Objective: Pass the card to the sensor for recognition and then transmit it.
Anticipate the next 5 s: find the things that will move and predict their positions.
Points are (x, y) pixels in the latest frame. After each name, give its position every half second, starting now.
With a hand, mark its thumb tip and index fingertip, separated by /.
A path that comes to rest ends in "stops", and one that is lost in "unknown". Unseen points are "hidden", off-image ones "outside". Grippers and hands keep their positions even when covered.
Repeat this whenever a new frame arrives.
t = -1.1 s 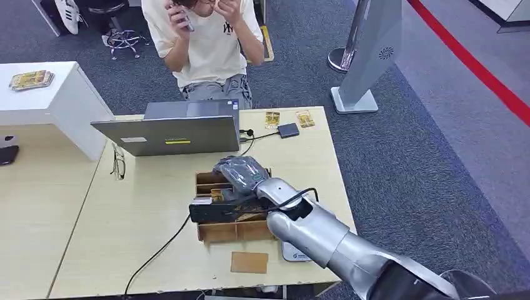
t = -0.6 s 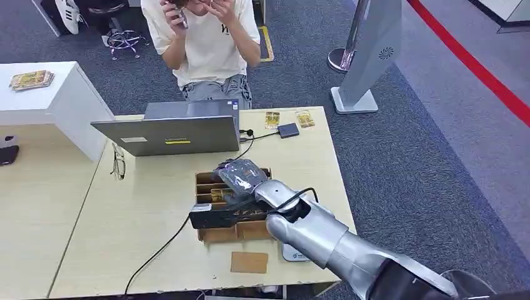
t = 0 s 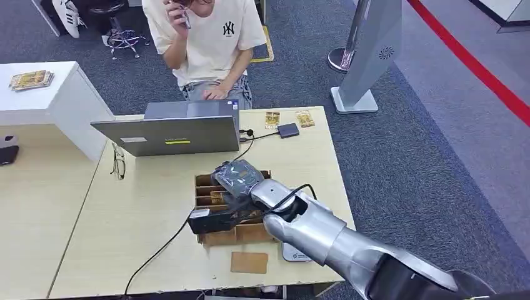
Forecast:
yellow card: (222, 197) (222, 199) (223, 200) (223, 198) (223, 198) (223, 198) (225, 196) (234, 184) hidden (237, 181) (238, 178)
wooden compartment organizer: (235, 207) (235, 209) (236, 210) (236, 209) (237, 208) (237, 208) (239, 206) (246, 200) stops
robot hand: (224, 199)/(214, 182) (224, 200)/(214, 185) (224, 200)/(215, 185) (226, 200)/(215, 186) (226, 200)/(217, 187) (226, 199)/(218, 187) (229, 196)/(221, 186) (237, 185)/(232, 174) (240, 181)/(234, 167) (244, 180)/(240, 168) (248, 177)/(247, 167)
human hand on the left: (168, 4)/(177, 3) (170, 2)/(178, 1) (168, 2)/(177, 1) (169, 3)/(176, 1) (170, 5)/(178, 1) (193, 55)/(201, 61) (206, 65)/(213, 75) (203, 59)/(213, 66) (200, 31)/(208, 38) (196, 31)/(205, 36) (197, 28)/(209, 32)
human hand on the right: (210, 90)/(204, 96) (210, 88)/(205, 93) (209, 88)/(204, 93) (209, 88)/(204, 93) (209, 88)/(204, 93) (210, 90)/(205, 95) (210, 91)/(205, 96) (210, 88)/(205, 94) (210, 85)/(205, 92) (211, 84)/(208, 93) (219, 83)/(219, 92)

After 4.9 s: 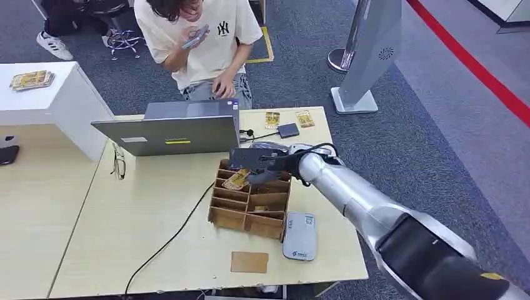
yellow card: (237, 179) (241, 172) (247, 167) (256, 162) (265, 157) (265, 153) (266, 148) (267, 129) (258, 117) hidden hidden
robot hand: (247, 178)/(246, 168) (251, 172)/(253, 164) (256, 169)/(260, 162) (263, 163)/(265, 157) (269, 157)/(271, 151) (271, 153)/(272, 146) (272, 149)/(274, 142) (272, 133)/(273, 126) (262, 145)/(264, 119) (266, 147)/(266, 121) (274, 144)/(272, 123)
human hand on the left: (195, 29)/(207, 33) (205, 22)/(215, 30) (205, 22)/(216, 27) (197, 20)/(210, 23) (188, 19)/(204, 19) (185, 26)/(202, 28) (182, 33)/(200, 36) (182, 38)/(200, 40) (184, 34)/(198, 43) (200, 45)/(212, 56) (219, 61)/(229, 71)
human hand on the right: (215, 84)/(213, 94) (233, 78)/(243, 85) (234, 80)/(243, 86) (235, 82)/(243, 90) (237, 84)/(243, 93) (248, 110)/(252, 122) (259, 137)/(262, 152) (262, 127)/(264, 138) (258, 110)/(263, 118) (249, 95)/(250, 101) (239, 81)/(234, 86)

